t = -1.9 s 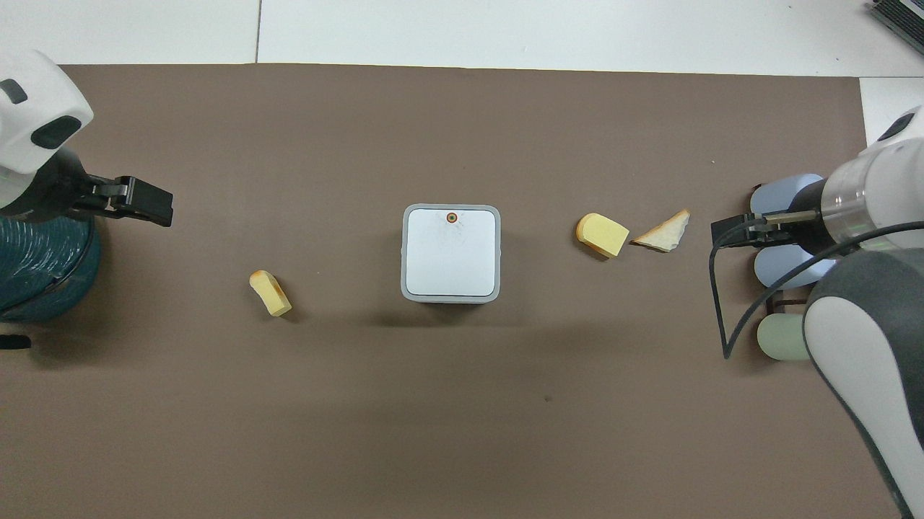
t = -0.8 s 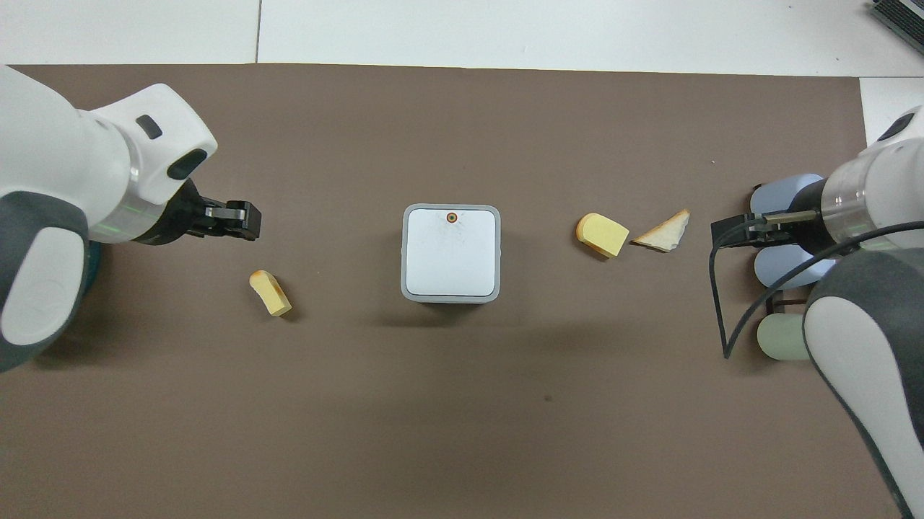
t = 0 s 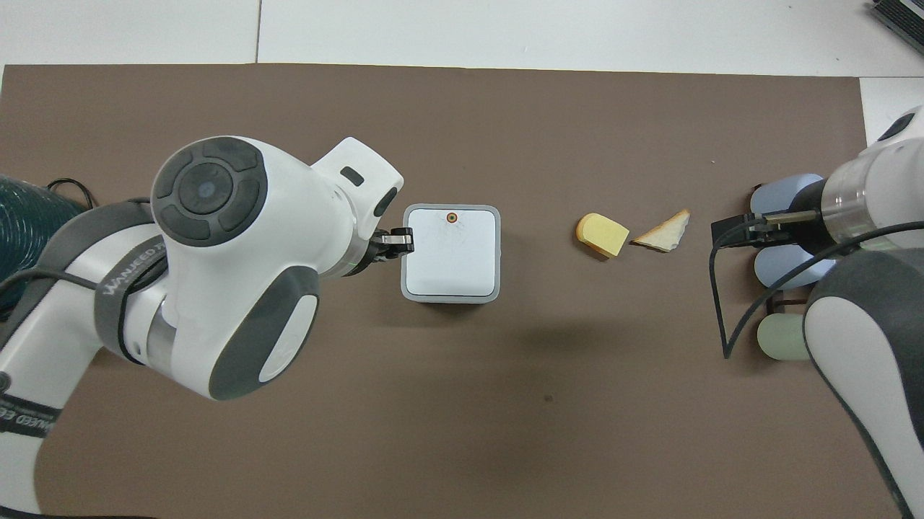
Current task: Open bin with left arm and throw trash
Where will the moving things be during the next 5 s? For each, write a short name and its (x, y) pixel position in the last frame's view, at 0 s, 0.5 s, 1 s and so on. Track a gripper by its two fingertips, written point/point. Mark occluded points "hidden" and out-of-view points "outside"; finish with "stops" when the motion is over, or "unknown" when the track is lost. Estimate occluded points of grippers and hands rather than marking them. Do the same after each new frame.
white bin lid: (450, 252) (450, 252) (450, 252) (450, 252) (450, 257) (450, 283) stops
robot's left gripper: (385, 249)/(379, 250) (429, 233)/(429, 234) (453, 235)/(453, 235) (457, 233)/(456, 233) (440, 238)/(439, 239) (374, 227)/(373, 227) (310, 209)/(302, 210) (263, 196)/(211, 210) (255, 249)/(203, 270) (271, 269)/(227, 294) (298, 275)/(268, 295)
robot's right gripper: (791, 235)/(719, 239) (791, 235)/(719, 239) (791, 235)/(719, 239) (791, 235)/(719, 239) (791, 235)/(719, 239) (791, 235)/(719, 239) (791, 235)/(719, 239) (791, 235)/(719, 239) (791, 235)/(719, 239) (789, 232)/(717, 237) (700, 211)/(639, 213)

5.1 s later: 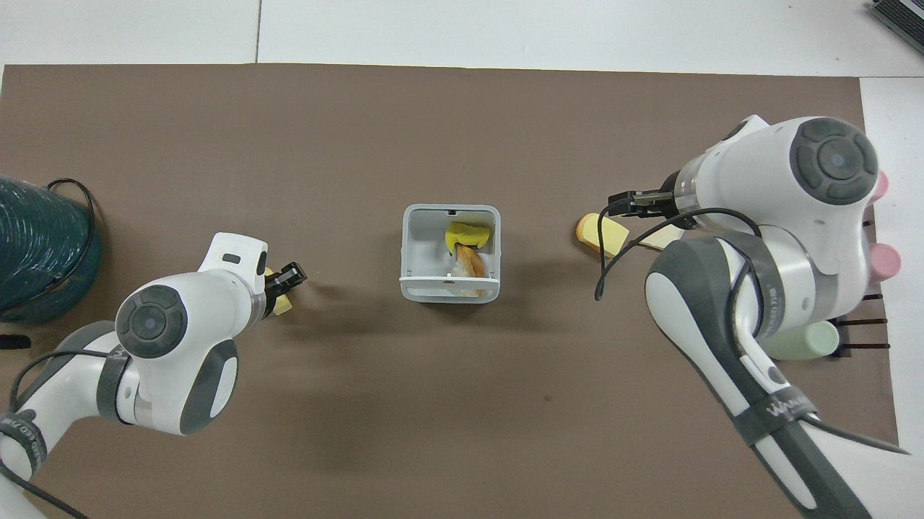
small yellow bread piece: (270, 293) (270, 293) (282, 282) (346, 266) (397, 265) hidden (439, 251) stops
thick yellow bread piece: (602, 235) (602, 235) (602, 235) (604, 232) (612, 225) (623, 219) (611, 219) (562, 228) (491, 240) (452, 251) (471, 272)
robot's left gripper: (294, 275)/(266, 293) (273, 279)/(256, 289) (278, 266)/(275, 267) (347, 249)/(343, 250) (434, 241)/(430, 242) (458, 237)/(438, 247) (462, 227)/(423, 246) (379, 208)/(334, 225) (231, 192)/(180, 194) (195, 209)/(120, 209) (200, 212)/(118, 204)
robot's right gripper: (676, 208)/(618, 210) (660, 218)/(607, 219) (645, 226)/(596, 228) (626, 225)/(597, 226) (615, 208)/(612, 208) (626, 203)/(624, 202) (629, 209)/(627, 207) (574, 223)/(572, 222) (504, 235)/(503, 233) (466, 244)/(463, 240) (511, 238)/(477, 202)

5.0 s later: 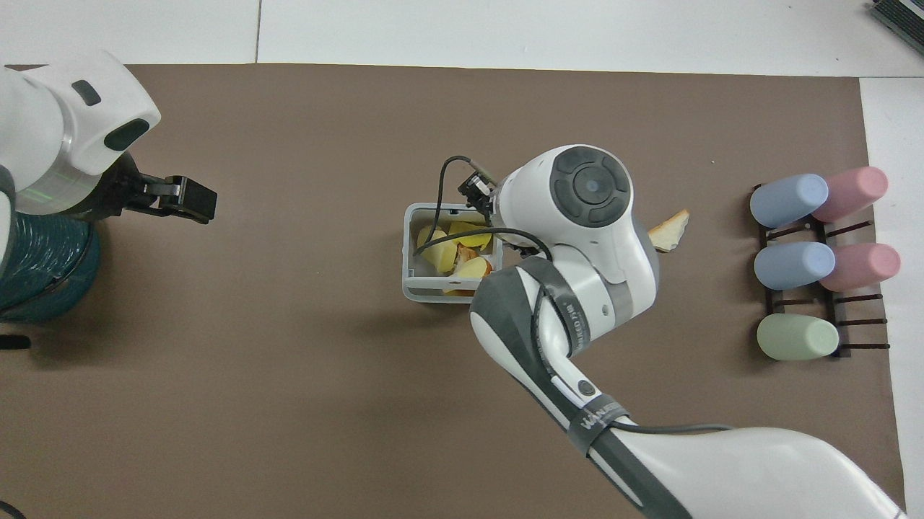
triangular white bread slice: (664, 234) hidden (664, 234) (663, 233) (657, 232) (629, 229) (557, 227) (528, 211) (470, 228) (450, 241) (446, 232)
robot's left gripper: (200, 212)/(118, 204) (205, 209)/(125, 201) (204, 208)/(123, 200) (204, 208)/(123, 200) (204, 208)/(123, 200) (204, 208)/(123, 200) (178, 216)/(97, 211) (153, 210)/(72, 208) (155, 204)/(73, 203) stops
robot's right gripper: (511, 238)/(477, 202) (587, 198)/(538, 171) (647, 223)/(604, 197) (691, 227)/(649, 207) (680, 226)/(652, 215) (642, 220)/(632, 215) (568, 217)/(563, 212) (551, 202)/(547, 195) (493, 225)/(490, 218) (472, 242)/(468, 235) (491, 257)/(467, 212)

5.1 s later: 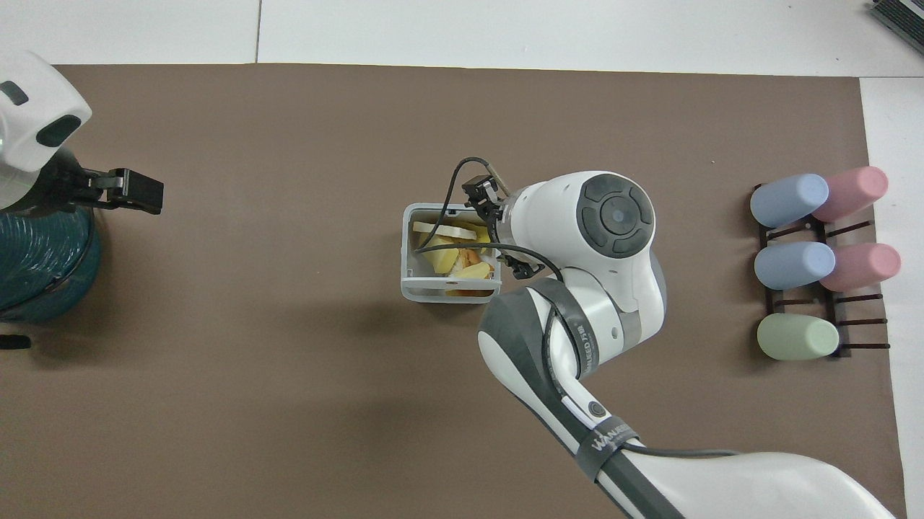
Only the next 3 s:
robot's right gripper: (502, 254)/(472, 205) (562, 229)/(520, 189) (651, 198)/(597, 173) (764, 199)/(695, 192) (783, 223)/(710, 219) (796, 223)/(722, 216) (795, 227)/(721, 223)

